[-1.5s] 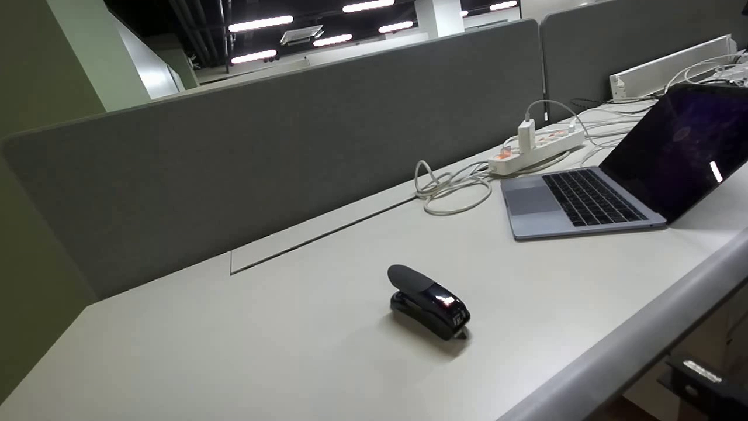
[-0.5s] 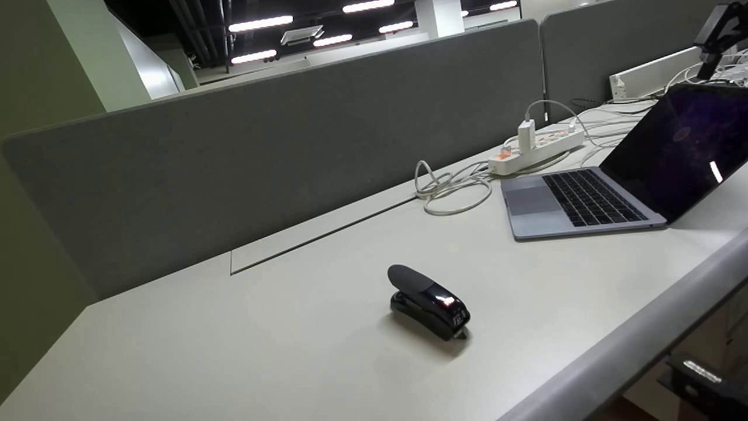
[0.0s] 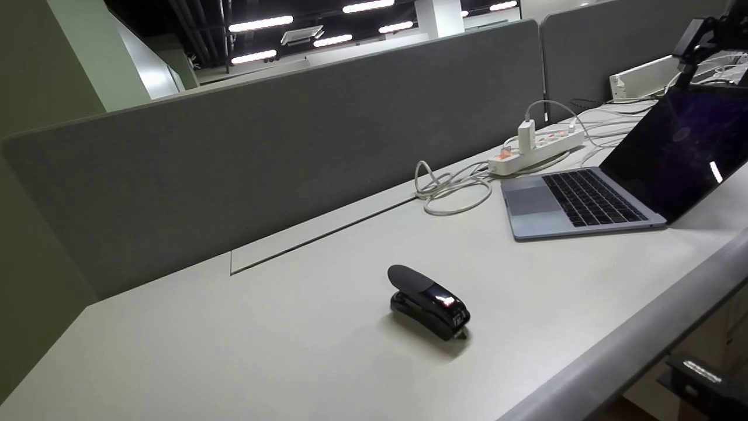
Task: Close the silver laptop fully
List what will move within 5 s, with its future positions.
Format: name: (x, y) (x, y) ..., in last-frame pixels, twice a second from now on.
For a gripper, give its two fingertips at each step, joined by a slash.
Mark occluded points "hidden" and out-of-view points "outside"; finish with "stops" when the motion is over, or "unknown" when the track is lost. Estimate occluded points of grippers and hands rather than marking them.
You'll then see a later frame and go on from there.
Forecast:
silver laptop: (637, 172) (637, 171) (631, 171) (616, 171) (599, 171) (585, 172) (572, 180) (566, 187) stops
black robot gripper: (677, 94)/(736, 92) (656, 98)/(715, 96) (645, 100)/(701, 97) (624, 101)/(677, 95) (593, 102)/(643, 96) (561, 103)/(608, 99) (526, 111)/(567, 106) (502, 116)/(537, 113) (508, 118)/(537, 113) (520, 118)/(533, 112) (528, 116)/(525, 108)

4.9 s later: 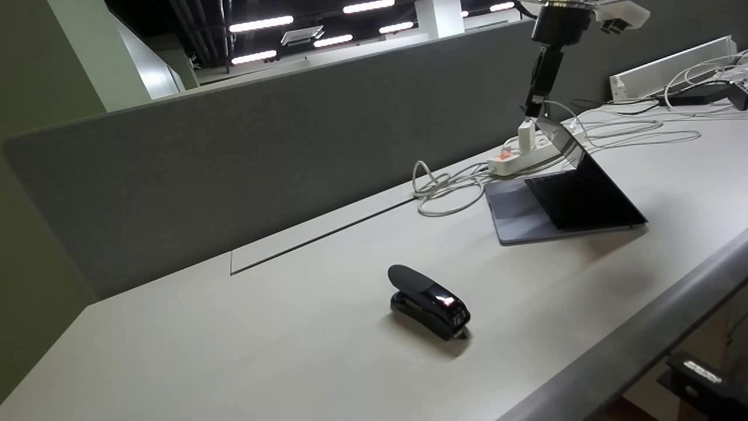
silver laptop: (566, 187) (566, 187) (566, 187) (566, 187) (565, 189) (562, 194) (560, 198) (559, 202) stops
black robot gripper: (531, 117)/(529, 110) (522, 114)/(516, 104) (539, 116)/(529, 108) (548, 114)/(538, 105) (546, 120)/(537, 110) (529, 138)/(522, 128) (513, 156)/(506, 146) (502, 175)/(495, 163) (496, 193)/(487, 180) stops

